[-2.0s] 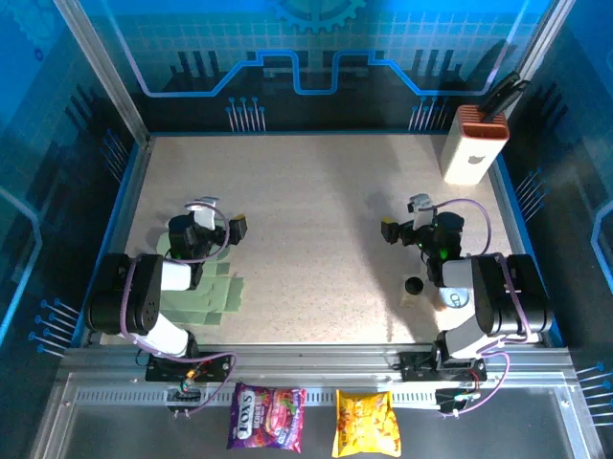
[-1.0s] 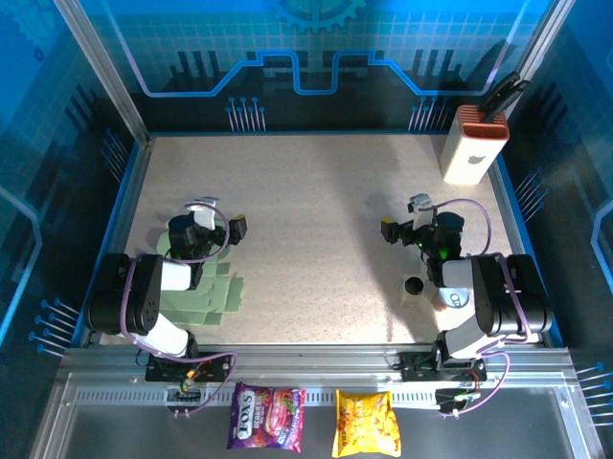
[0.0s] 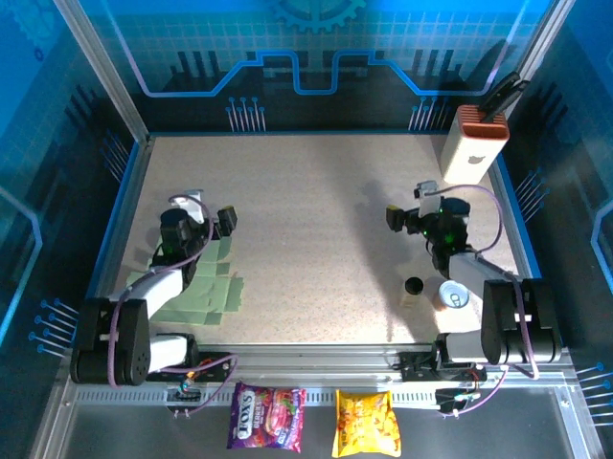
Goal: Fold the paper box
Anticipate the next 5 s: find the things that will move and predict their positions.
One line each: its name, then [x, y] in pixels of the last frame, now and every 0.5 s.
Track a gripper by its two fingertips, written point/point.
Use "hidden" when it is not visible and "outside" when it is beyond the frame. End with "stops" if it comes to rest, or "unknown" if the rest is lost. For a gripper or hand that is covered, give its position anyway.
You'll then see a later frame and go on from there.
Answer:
green paper box blank: [188, 278] [188, 278] [190, 278] [194, 277] [236, 260] [279, 251] [292, 251] [292, 251] [293, 251] [300, 251] [306, 251]
robot's left gripper: [198, 210]/[229, 208] [199, 228]/[226, 215] [210, 252]/[234, 233] [216, 257]/[240, 239] [255, 243]/[282, 232] [320, 252]/[347, 247] [302, 261]/[329, 253] [279, 284]/[307, 272] [271, 285]/[297, 272] [258, 271]/[284, 255] [265, 249]/[291, 236]
robot's right gripper: [391, 207]/[421, 199] [371, 208]/[399, 206] [355, 222]/[383, 219] [347, 226]/[375, 224] [348, 225]/[377, 223] [359, 220]/[391, 218] [340, 212]/[365, 211] [299, 219]/[318, 216] [301, 232]/[320, 230] [316, 250]/[336, 248] [317, 276]/[336, 275]

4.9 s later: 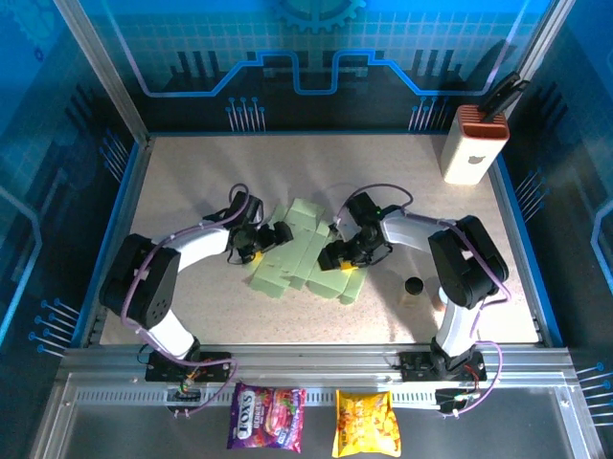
robot's left gripper: [262, 254]/[288, 240] [274, 236]/[300, 224] [267, 243]/[292, 230] [258, 272]/[283, 258] [265, 253]/[290, 240] [266, 240]/[291, 227] [265, 231]/[289, 218] [267, 253]/[288, 240] [277, 256]/[294, 245] [277, 256]/[294, 245] [280, 252]/[296, 242]
robot's right gripper: [322, 270]/[341, 269] [294, 284]/[312, 282] [306, 228]/[323, 230] [303, 224]/[320, 227] [324, 226]/[341, 232] [336, 224]/[353, 231] [329, 212]/[347, 218] [314, 230]/[327, 234] [316, 242]/[328, 245] [322, 248]/[334, 250] [325, 249]/[336, 252]

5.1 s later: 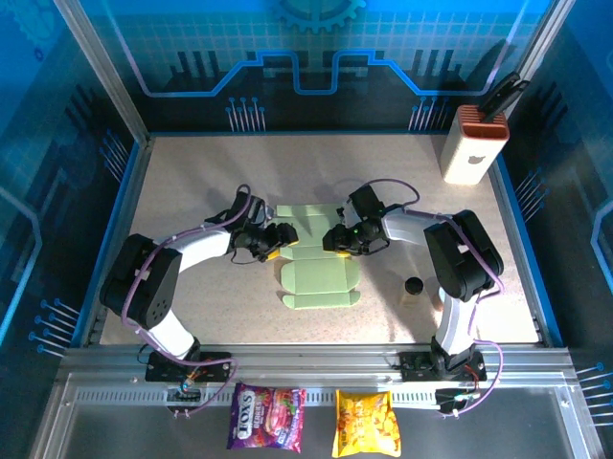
robot's left gripper: [281, 252]/[297, 241] [292, 248]/[307, 239] [301, 252]/[316, 244] [302, 255]/[317, 247] [302, 256]/[316, 249] [292, 242]/[308, 234] [272, 231]/[288, 221] [268, 226]/[284, 216] [272, 217]/[287, 206] [274, 212]/[289, 201] [273, 212]/[290, 200]
robot's right gripper: [325, 250]/[336, 252] [326, 250]/[336, 252] [326, 250]/[336, 252] [326, 250]/[336, 252] [327, 250]/[336, 252] [324, 241]/[334, 244] [314, 216]/[324, 218] [304, 205]/[313, 208] stops

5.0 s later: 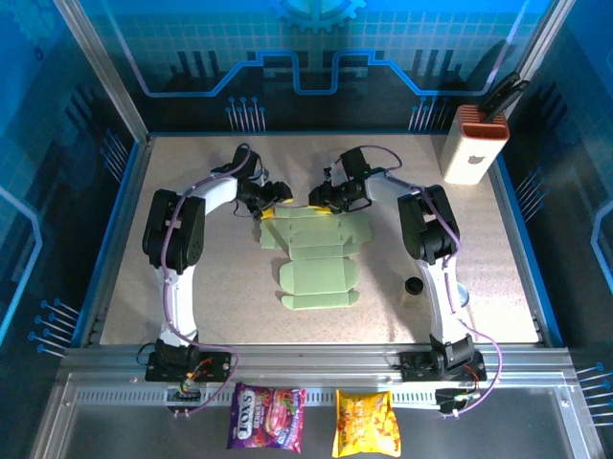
robot's left gripper: [273, 212]/[290, 201] [277, 210]/[289, 201] [290, 210]/[300, 202] [301, 205]/[309, 199] [304, 204]/[312, 197] [305, 206]/[311, 199] [305, 210]/[310, 205] [304, 213]/[310, 209] [304, 214]/[309, 212] [291, 204]/[301, 200] [269, 223]/[282, 217]
robot's right gripper: [308, 207]/[316, 211] [308, 207]/[316, 211] [309, 207]/[316, 211] [310, 207]/[316, 211] [312, 207]/[319, 210] [313, 207]/[320, 210] [313, 207]/[320, 210] [314, 208]/[320, 211] [315, 209]/[320, 211] [318, 206]/[324, 209] [326, 215]/[333, 217]

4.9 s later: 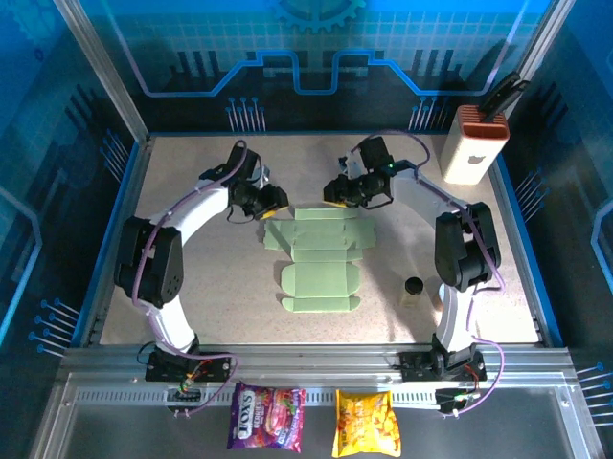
green paper box blank: [320, 256] [320, 256] [319, 256] [319, 256] [318, 255] [318, 255] [318, 255] [316, 247] [313, 232] [310, 217] [312, 232]
robot's left gripper: [274, 212]/[286, 206] [260, 236]/[276, 228] [264, 236]/[277, 229] [270, 234]/[281, 227] [275, 234]/[284, 228] [278, 233]/[286, 227] [280, 232]/[286, 228] [283, 230]/[284, 229] [283, 205]/[283, 204] [282, 191]/[283, 191] [276, 215]/[276, 216]
robot's right gripper: [323, 200]/[330, 203] [329, 233]/[337, 236] [329, 238]/[336, 241] [329, 239]/[335, 241] [328, 239]/[335, 241] [328, 239]/[335, 241] [328, 239]/[335, 241] [328, 238]/[335, 240] [332, 210]/[339, 210] [342, 196]/[351, 188] [346, 201]/[353, 181]

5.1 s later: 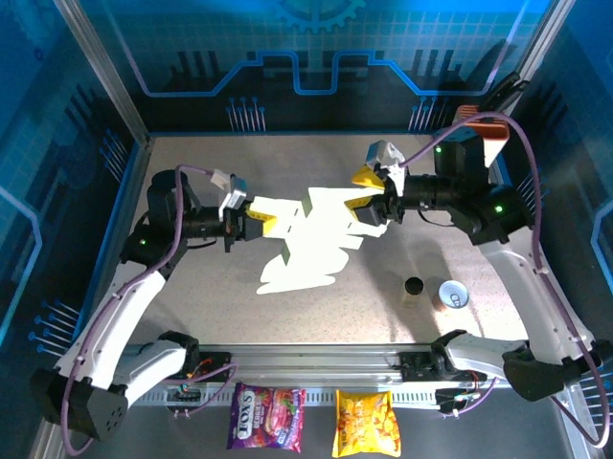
green paper box blank: [313, 236] [320, 255] [325, 267] [327, 269] [323, 257] [312, 230] [307, 223] [307, 242] [317, 253] [319, 260] [319, 263]
robot's left gripper: [276, 218]/[276, 219] [278, 239]/[278, 240] [282, 247]/[282, 248] [283, 249]/[283, 250] [280, 235]/[281, 255] [258, 192]/[277, 215] [273, 200]/[288, 205] [283, 228]/[295, 227] [293, 252]/[304, 249] [290, 255]/[301, 252] [278, 236]/[291, 237]
robot's right gripper: [346, 203]/[353, 181] [334, 240]/[337, 210] [335, 254]/[335, 239] [336, 256]/[336, 251] [336, 253]/[336, 251] [334, 213]/[335, 213] [331, 205]/[332, 206] [336, 223]/[336, 224] [346, 228]/[346, 229] [340, 237]/[341, 236] [335, 239]/[335, 238]

